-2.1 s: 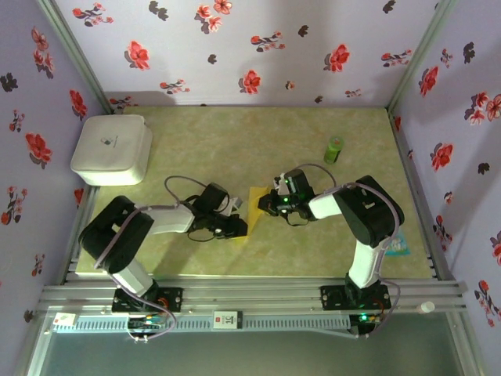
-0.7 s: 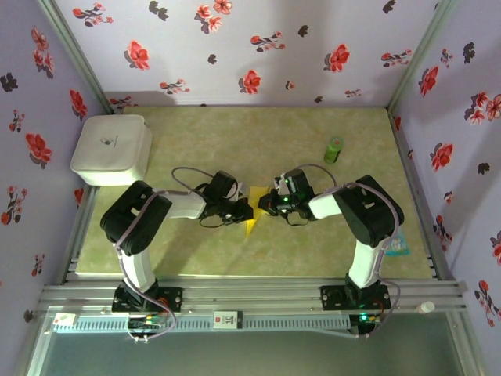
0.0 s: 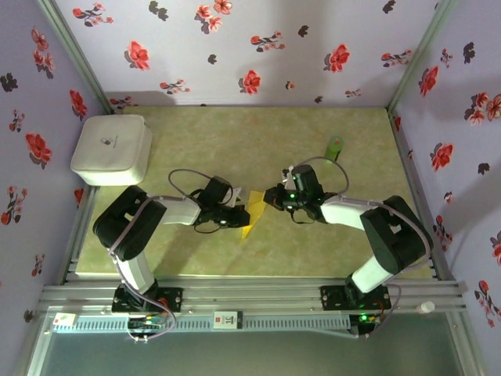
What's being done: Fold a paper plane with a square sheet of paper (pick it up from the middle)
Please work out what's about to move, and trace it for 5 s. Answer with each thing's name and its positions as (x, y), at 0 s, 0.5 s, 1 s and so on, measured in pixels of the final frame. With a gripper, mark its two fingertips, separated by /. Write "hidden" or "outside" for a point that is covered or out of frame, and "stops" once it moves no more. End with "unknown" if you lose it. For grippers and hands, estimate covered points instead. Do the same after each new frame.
robot's left gripper: (250, 223)/(250, 223) (250, 224)/(250, 224) (250, 224)/(250, 224) (250, 224)/(250, 224) (250, 224)/(250, 224) (250, 224)/(250, 224) (248, 226)/(248, 226) (250, 220)/(250, 220) (259, 224)/(260, 224) (256, 230)/(256, 230) (251, 234)/(251, 234)
robot's right gripper: (263, 198)/(263, 199) (257, 213)/(257, 213) (259, 211)/(259, 211) (270, 199)/(270, 199) (275, 189)/(276, 189) (257, 203)/(257, 203) (258, 210)/(258, 210) stops

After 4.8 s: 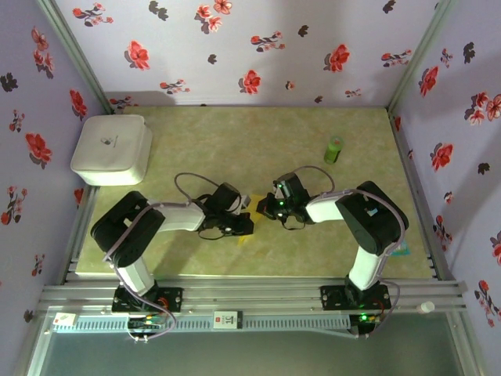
robot's left gripper: (253, 232)/(254, 232) (244, 240)/(244, 240) (237, 247)/(237, 247) (239, 233)/(239, 233) (252, 223)/(252, 223) (249, 225)/(250, 225) (249, 225)/(249, 225) (248, 225)/(248, 225) (248, 225)/(248, 225) (250, 222)/(250, 222) (255, 226)/(255, 226)
robot's right gripper: (258, 210)/(258, 210) (257, 210)/(257, 210) (257, 210)/(257, 210) (257, 210)/(257, 210) (257, 210)/(257, 210) (258, 208)/(258, 208) (258, 207)/(258, 207) (263, 197)/(264, 197) (257, 208)/(257, 208) stops

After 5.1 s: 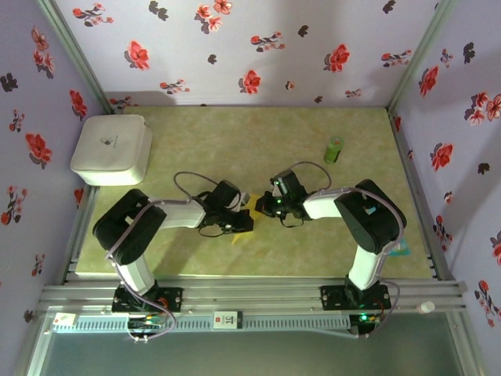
yellow folded paper plane: (250, 213) (250, 213) (248, 211) (249, 211) (250, 211) (251, 211) (252, 211) (252, 209) (245, 206) (242, 207) (238, 208)
robot's left gripper: (253, 229)/(253, 229) (237, 245)/(237, 245) (228, 225)/(229, 225) (234, 221)/(237, 220) (238, 221)/(242, 220) (243, 222)/(247, 221) (247, 222)/(251, 221) (251, 221)/(251, 221) (241, 214)/(241, 214) (233, 212)/(234, 212) (233, 214)/(234, 214)

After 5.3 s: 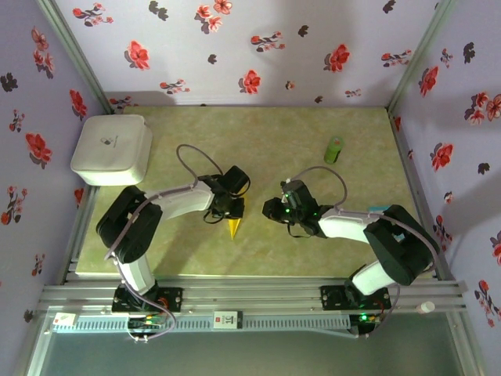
yellow folded paper plane: (236, 209) (237, 210) (239, 209) (241, 205) (243, 198) (244, 194) stops
robot's left gripper: (234, 214)/(236, 214) (235, 215)/(237, 216) (236, 215)/(239, 215) (238, 208)/(245, 208) (240, 203)/(248, 202) (239, 195)/(248, 194) (217, 183)/(232, 182) (145, 174)/(174, 167) (133, 174)/(162, 171) (137, 186)/(164, 184) (132, 178)/(159, 174)
robot's right gripper: (264, 208)/(267, 210) (264, 208)/(267, 209) (268, 208)/(271, 209) (277, 203)/(280, 204) (287, 201)/(291, 202) (297, 201)/(302, 202) (333, 181)/(356, 188) (342, 184)/(365, 188) (339, 179)/(364, 184) (343, 173)/(369, 180) (344, 173)/(370, 180)

